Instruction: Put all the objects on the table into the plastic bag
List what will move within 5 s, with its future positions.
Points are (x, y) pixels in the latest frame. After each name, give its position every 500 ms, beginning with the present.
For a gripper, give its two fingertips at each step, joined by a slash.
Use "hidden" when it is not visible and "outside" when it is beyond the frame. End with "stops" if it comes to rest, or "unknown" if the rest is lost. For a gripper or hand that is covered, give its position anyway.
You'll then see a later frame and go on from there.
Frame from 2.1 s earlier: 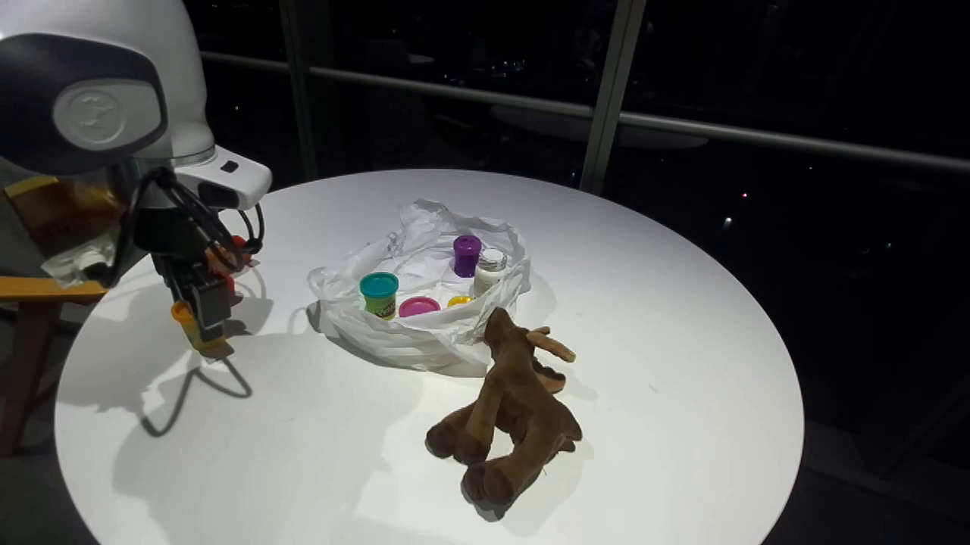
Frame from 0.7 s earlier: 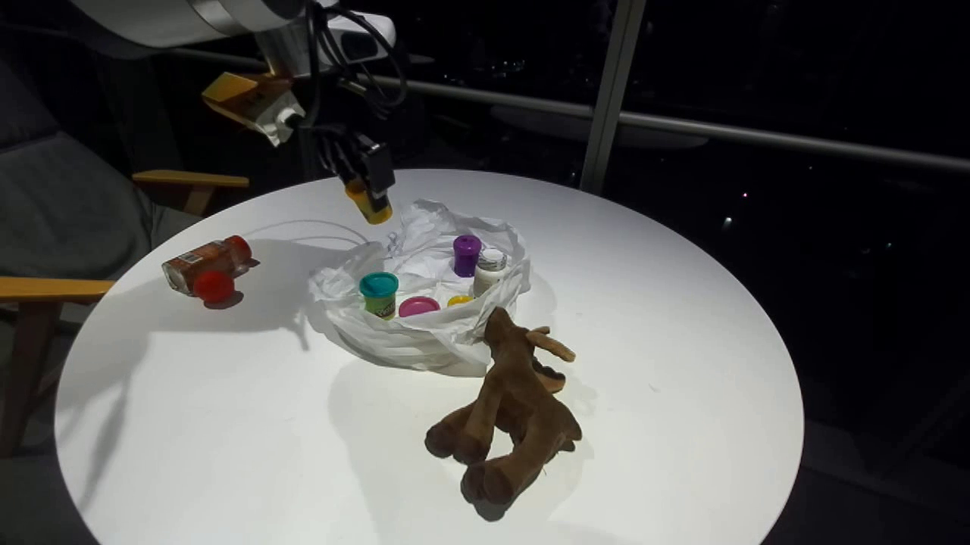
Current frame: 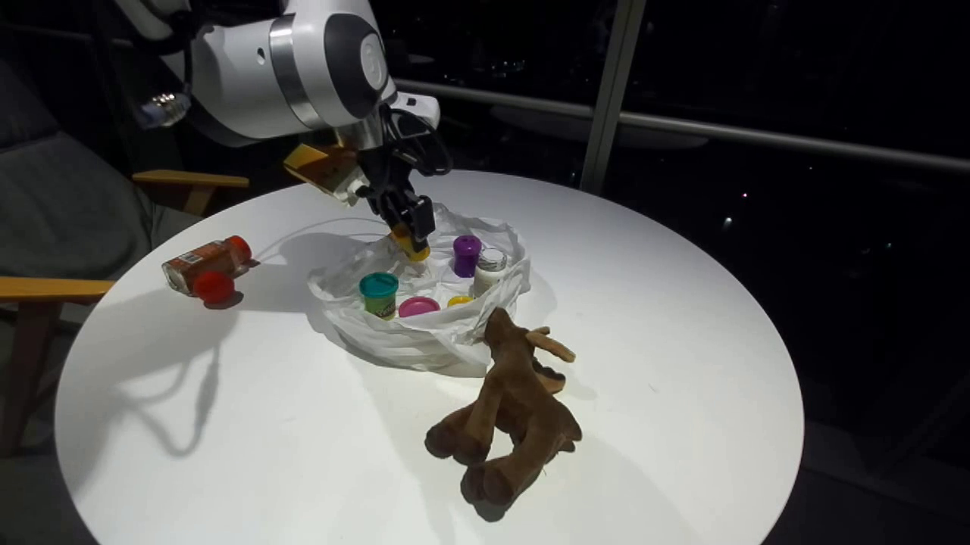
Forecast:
spice bottle with red cap: (206, 265) (206, 265) (206, 265) (206, 265) (206, 265) (206, 265) (206, 265) (247, 221) (326, 225) (408, 232) (432, 240)
gripper: (420, 249)/(403, 240) (431, 249)/(407, 235) (412, 216)/(377, 198) (291, 209)/(251, 197) (221, 225)/(176, 214) (221, 260)/(174, 248) (220, 276)/(191, 269) (257, 232)/(235, 227) (363, 189)/(343, 190) (435, 230)/(414, 232) (445, 252)/(423, 249)

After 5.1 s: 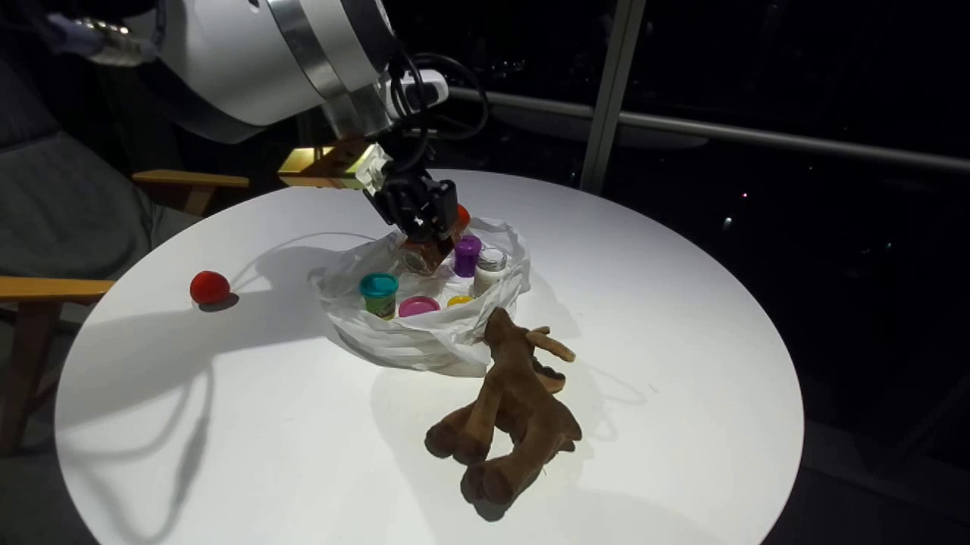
spice bottle with red cap: (433, 241) (432, 239) (418, 249) (403, 260) (396, 262) stops
gripper: (445, 250)/(424, 247) (442, 248)/(420, 242) (422, 253)/(400, 246) (422, 254)/(380, 242) (430, 212)/(378, 198) (290, 240)/(246, 219) (224, 213)/(180, 184) (224, 254)/(176, 225) (209, 286)/(156, 257) (204, 302)/(150, 276) (227, 306)/(173, 285)

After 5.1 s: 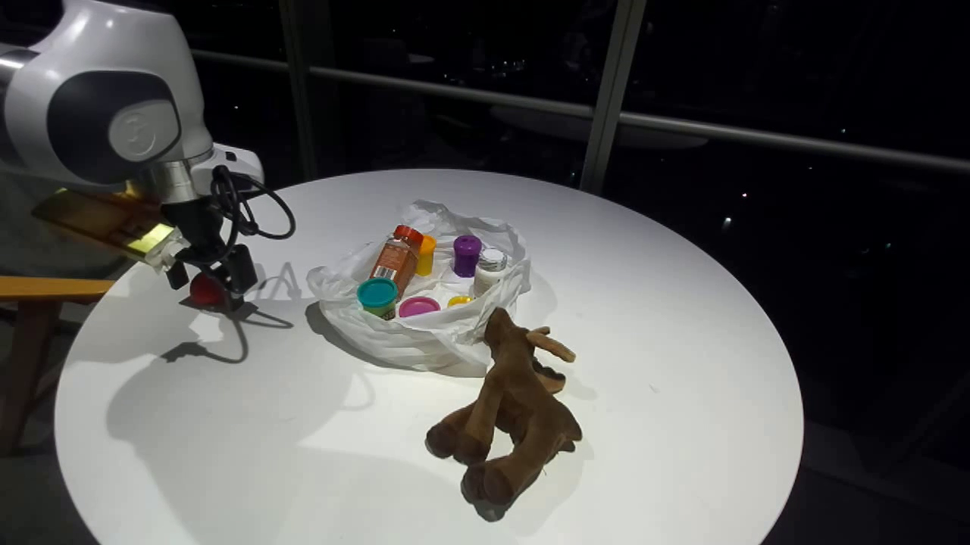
small red ball-shaped toy: (209, 288) (237, 260) (265, 232) (345, 205) (401, 236) (447, 284) (461, 300) stops
gripper: (233, 305)/(180, 285) (231, 305)/(204, 295) (270, 261)/(248, 253) (367, 199)/(346, 196) (423, 258)/(401, 254) (456, 255)/(417, 247) (489, 229)/(435, 224) (524, 277)/(442, 275) (541, 359)/(451, 356) (553, 380)/(471, 378) (560, 394)/(499, 392)

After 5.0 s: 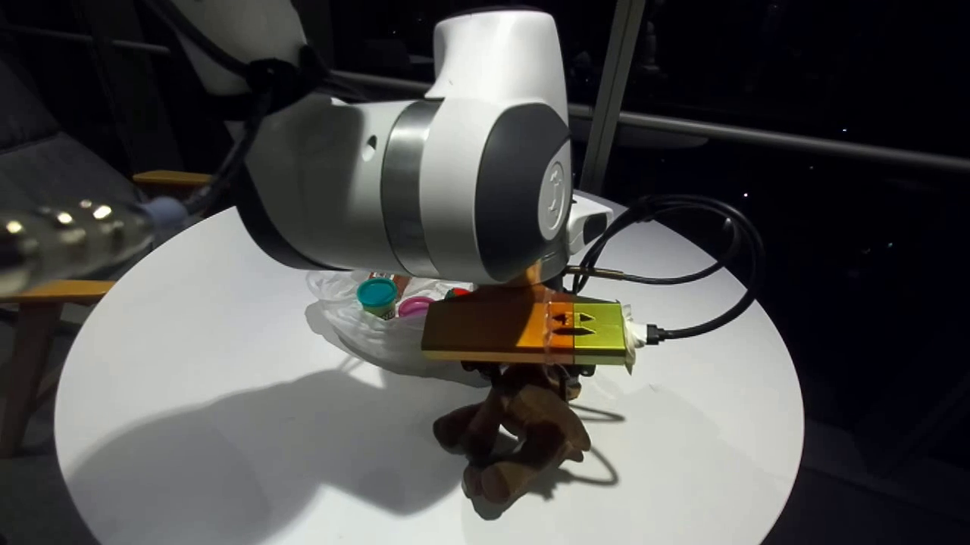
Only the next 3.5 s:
brown plush moose: (517, 412) (569, 422) (510, 329) (443, 229) (412, 224) (418, 264) stops
gripper: (560, 394)/(499, 392) (575, 397)/(560, 395) (589, 267)/(574, 267) (452, 198)/(442, 198) (419, 203)/(411, 203) (429, 246)/(413, 246) (425, 207)/(374, 203) (366, 127)/(303, 128)

